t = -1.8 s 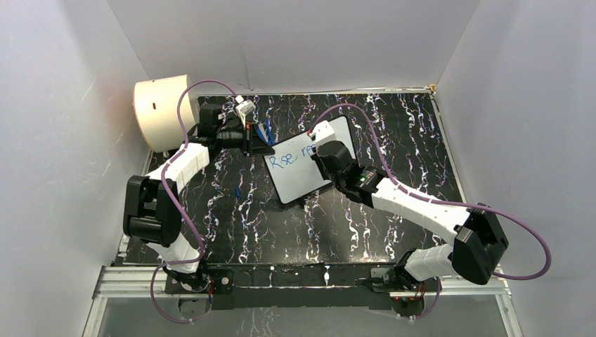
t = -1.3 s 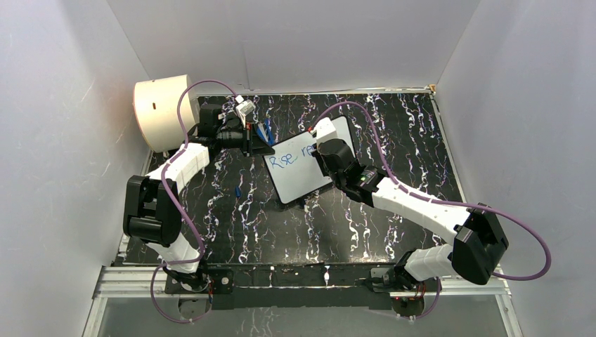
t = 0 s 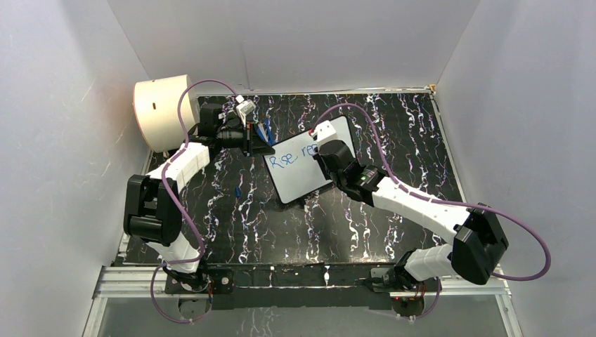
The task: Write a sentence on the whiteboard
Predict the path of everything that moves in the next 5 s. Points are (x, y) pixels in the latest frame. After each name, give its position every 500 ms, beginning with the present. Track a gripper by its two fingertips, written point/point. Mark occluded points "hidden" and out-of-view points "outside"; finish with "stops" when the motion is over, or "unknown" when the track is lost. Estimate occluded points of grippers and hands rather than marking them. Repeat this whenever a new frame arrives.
marker pen: (316, 155) (318, 153) (319, 151) (319, 150) (319, 154) (320, 152) (322, 148) (323, 146) (323, 144) (322, 148) (323, 150)
robot's right gripper: (326, 160)/(328, 159) (328, 156)/(330, 155) (328, 152)/(330, 151) (326, 154)/(328, 153) (327, 158)/(329, 157) (330, 157)/(332, 156) (331, 152)/(333, 151) (329, 147)/(331, 146) (330, 148)/(332, 147) (330, 154)/(333, 153) (330, 156)/(332, 155)

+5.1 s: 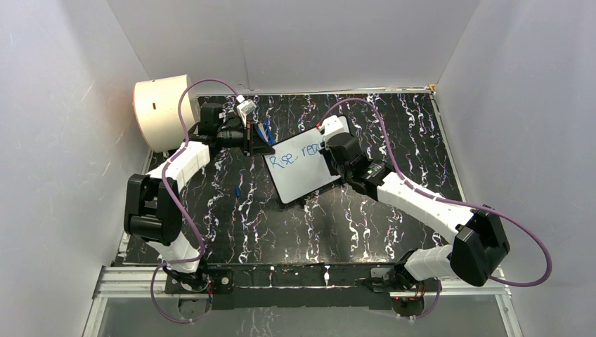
marker pen: (323, 151) (323, 151) (324, 149) (325, 147) (327, 146) (327, 149) (330, 151) (327, 160) (315, 171) (303, 182) (298, 181)
robot's right gripper: (330, 158)/(332, 157) (331, 158)/(333, 157) (331, 154)/(333, 153) (331, 151)/(334, 150) (333, 151)/(336, 150) (334, 156)/(336, 155) (336, 159)/(339, 158) (332, 164)/(334, 163) (321, 177)/(323, 176) (308, 182)/(310, 181) (305, 184)/(308, 183)

